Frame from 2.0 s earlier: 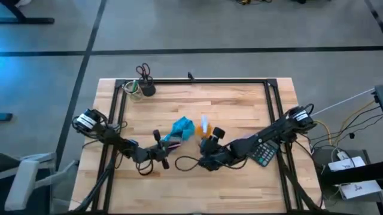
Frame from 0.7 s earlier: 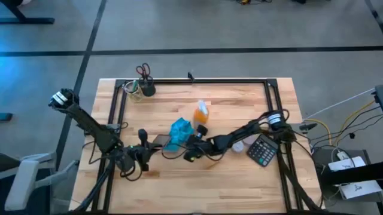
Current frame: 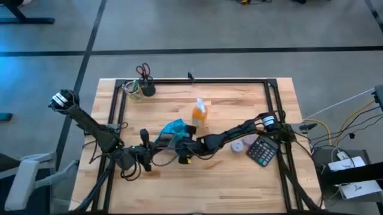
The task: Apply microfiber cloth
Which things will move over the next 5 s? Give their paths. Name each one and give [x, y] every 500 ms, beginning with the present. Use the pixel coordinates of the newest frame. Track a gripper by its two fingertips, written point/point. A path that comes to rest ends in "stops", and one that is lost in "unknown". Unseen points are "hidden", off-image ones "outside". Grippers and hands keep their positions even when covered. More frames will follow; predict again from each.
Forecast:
pink smartphone: [164, 142] [168, 139] [168, 138] [168, 136] [168, 133] [168, 133] [168, 133] [168, 133] [169, 133] [172, 132] [174, 132]
left gripper: [163, 145]/[163, 148] [167, 146]/[168, 148] [167, 144]/[168, 147] [166, 141]/[167, 143] stops
right gripper: [172, 138]/[176, 137] [178, 144]/[181, 142] [175, 147]/[178, 144] [171, 145]/[175, 141] [166, 141]/[173, 137] [165, 140]/[173, 138] [165, 139]/[172, 138] [167, 139]/[172, 138] stops

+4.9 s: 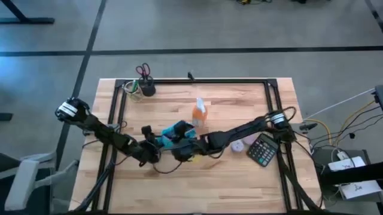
pink smartphone: [174, 132] [174, 133] [173, 134] [173, 135] [173, 135] [173, 135] [174, 135] [175, 134] [175, 136] [176, 142] [175, 142]
left gripper: [165, 138]/[166, 140] [166, 138]/[168, 142] [167, 139]/[169, 143] [166, 139]/[168, 145] [162, 140]/[165, 146] [160, 139]/[164, 147] [164, 134]/[167, 145] [165, 138]/[168, 146] stops
right gripper: [169, 140]/[171, 138] [170, 139]/[171, 136] [170, 137]/[171, 134] [170, 138]/[171, 134] [170, 139]/[171, 135] [171, 140]/[172, 135] [178, 143]/[178, 136] [180, 143]/[180, 136] [179, 145]/[180, 139] [175, 148]/[176, 143] [172, 144]/[173, 139]

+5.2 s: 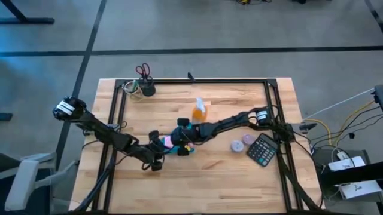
pink smartphone: [174, 142] [177, 142] [192, 148] [196, 148] [197, 148] [196, 149] [194, 152] [194, 153] [194, 154] [194, 157] [196, 158]
blue microfiber cloth: [178, 139] [180, 139] [190, 144] [193, 145] [193, 146] [191, 146] [187, 150] [188, 152] [190, 154] [193, 155] [191, 157]
left gripper: [168, 145]/[170, 149] [166, 143]/[168, 147] [169, 143]/[171, 148] [177, 141]/[179, 147] [187, 138]/[187, 145] [184, 139]/[185, 142] [186, 151]/[187, 153] [192, 155]/[192, 158] [193, 158]/[193, 161] stops
right gripper: [171, 142]/[172, 137] [181, 149]/[181, 144] [197, 156]/[199, 154] [201, 158]/[203, 156] [202, 158]/[204, 156] [201, 157]/[204, 155] [197, 156]/[199, 153] [194, 156]/[196, 153] [194, 155]/[195, 152] [188, 154]/[189, 150] [201, 159]/[201, 153]

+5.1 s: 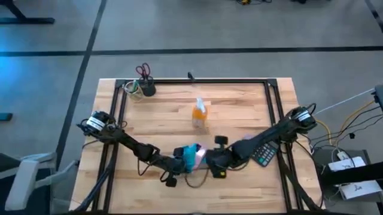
pink smartphone: [197, 158] [197, 158] [193, 157] [184, 153] [182, 156] [183, 160] stops
blue microfiber cloth: [191, 157] [190, 157] [189, 157] [181, 156] [178, 157] [177, 156] [179, 154] [182, 153] stops
left gripper: [191, 161]/[191, 163] [191, 161]/[191, 163] [190, 161]/[191, 163] [186, 161]/[186, 164] [181, 160]/[182, 162] [178, 158]/[178, 161] [177, 155]/[177, 158] [182, 153]/[182, 155] [186, 148]/[186, 150] [183, 142]/[183, 145] [181, 140]/[181, 143]
right gripper: [205, 160]/[205, 153] [202, 160]/[202, 154] [192, 157]/[193, 152] [183, 151]/[184, 148] [183, 155]/[183, 152] [183, 162]/[184, 157] [184, 167]/[184, 161] [184, 167]/[184, 161] [184, 167]/[185, 161] [192, 166]/[192, 160] [194, 165]/[195, 159]

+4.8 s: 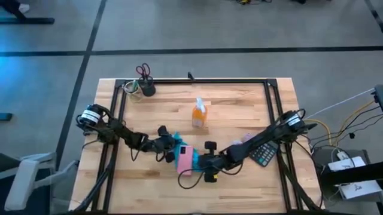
pink smartphone: [186, 160] [185, 160] [184, 160] [184, 159] [184, 156] [184, 153] [186, 150] [191, 147] [189, 152] [188, 156] [188, 156]
left gripper: [181, 140]/[181, 143] [180, 141]/[181, 143] [178, 141]/[179, 143] [177, 141]/[177, 143] [177, 141]/[177, 143] [177, 141]/[177, 143] [176, 141]/[177, 143] [176, 141]/[177, 144] [177, 146]/[178, 148] [178, 149]/[178, 151] [178, 149]/[178, 152]
right gripper: [197, 165]/[197, 159] [192, 168]/[194, 161] [189, 172]/[193, 166] [187, 170]/[191, 168] [187, 167]/[191, 165] [187, 163]/[191, 161] [189, 157]/[193, 155] [194, 149]/[197, 147] [193, 152]/[195, 150] [192, 156]/[194, 153] [194, 158]/[195, 152]

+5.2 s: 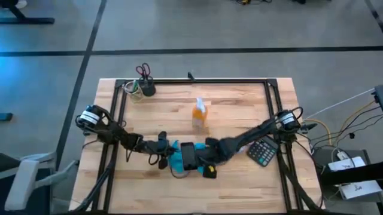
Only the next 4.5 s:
blue microfiber cloth: [187, 156] [186, 156] [185, 156] [179, 159] [176, 159] [175, 157] [180, 157] [187, 156] stops
left gripper: [178, 149]/[178, 152] [178, 149]/[178, 152] [178, 149]/[178, 152] [177, 152]/[177, 154] [175, 155]/[174, 158] [172, 163]/[171, 165] [177, 164]/[176, 166] [183, 163]/[184, 165] [181, 161]/[182, 164] [181, 159]/[181, 161]
right gripper: [195, 159]/[196, 152] [194, 161]/[194, 153] [192, 162]/[193, 154] [181, 165]/[182, 158] [174, 164]/[176, 158] [178, 160]/[180, 157] [182, 160]/[184, 158] [186, 160]/[188, 159] stops

